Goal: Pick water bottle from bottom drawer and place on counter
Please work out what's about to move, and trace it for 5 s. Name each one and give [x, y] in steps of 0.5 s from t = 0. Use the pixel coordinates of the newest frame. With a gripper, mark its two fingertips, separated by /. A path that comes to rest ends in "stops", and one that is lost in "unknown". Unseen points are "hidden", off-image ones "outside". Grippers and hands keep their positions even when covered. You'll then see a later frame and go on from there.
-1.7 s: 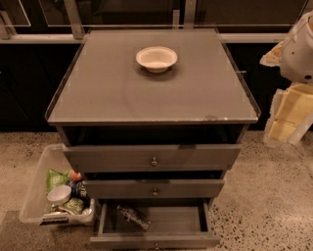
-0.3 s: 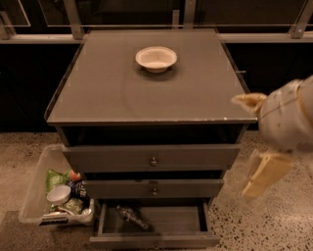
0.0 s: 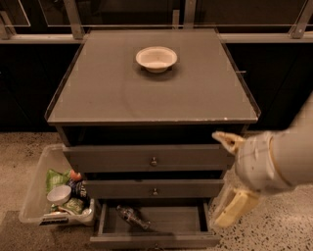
robot gripper: [213, 134]/[216, 226] [201, 171]/[200, 245] [198, 185]/[190, 249] [199, 187]/[182, 246] [201, 189]/[175, 243] [194, 191]/[167, 243] [187, 193]/[160, 242] [180, 195]/[152, 242] [175, 197]/[148, 241] [173, 200]/[146, 243] [169, 209]/[141, 246]

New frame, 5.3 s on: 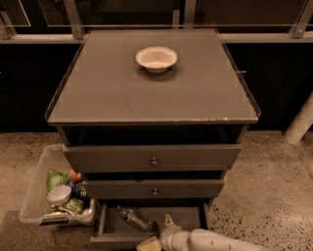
robot gripper: [167, 214]/[137, 248] [162, 210]/[133, 244] [157, 205]/[129, 239] [154, 202]/[126, 236] [153, 200]/[126, 233] [150, 199]/[124, 230] [150, 199]/[123, 229] [148, 199]/[121, 229] stops

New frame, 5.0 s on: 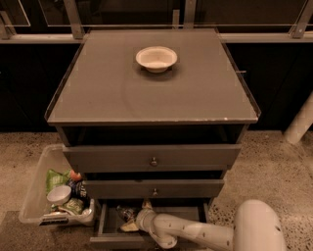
clear plastic water bottle: [134, 218] [134, 218] [134, 218] [134, 218] [134, 218] [134, 217] [135, 217] [142, 217] [148, 217] [154, 223] [160, 228]
robot gripper: [146, 199]/[121, 228] [146, 199]/[121, 229] [144, 201]/[123, 227] [141, 204]/[124, 224] [138, 207]/[126, 222] [137, 208]/[127, 220] [136, 208]/[128, 219] [144, 209]/[135, 220] [151, 210]/[142, 221] [159, 216]/[150, 228] [167, 222]/[158, 236]

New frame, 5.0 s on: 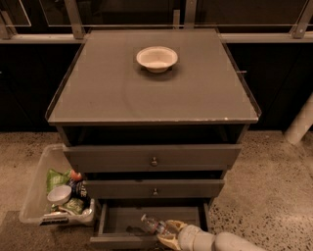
clear plastic water bottle: [160, 228] [161, 230] [162, 231] [164, 229] [168, 222] [177, 211] [197, 191] [204, 185] [211, 180] [218, 166] [224, 136]
robot gripper: [167, 222]/[158, 236] [167, 222]/[159, 238] [167, 221]/[159, 239] [169, 219]/[161, 239] [172, 212]/[165, 233] [180, 200]/[175, 222] [199, 179]/[196, 201] [205, 173]/[202, 196] [210, 168]/[208, 191] [216, 153]/[215, 178] [223, 121]/[223, 149]

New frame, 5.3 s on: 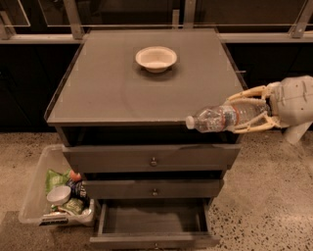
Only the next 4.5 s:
clear plastic water bottle: [228, 116] [215, 92] [198, 76] [192, 74] [189, 75] [188, 78] [189, 79] stops
robot gripper: [227, 100]/[229, 130] [212, 77]/[216, 105] [197, 61]/[202, 87] [190, 59]/[195, 85] [188, 61]/[191, 86] [187, 64]/[191, 88] [188, 65]/[191, 89] [187, 62]/[193, 92] [188, 51]/[200, 102] [188, 44]/[204, 108]

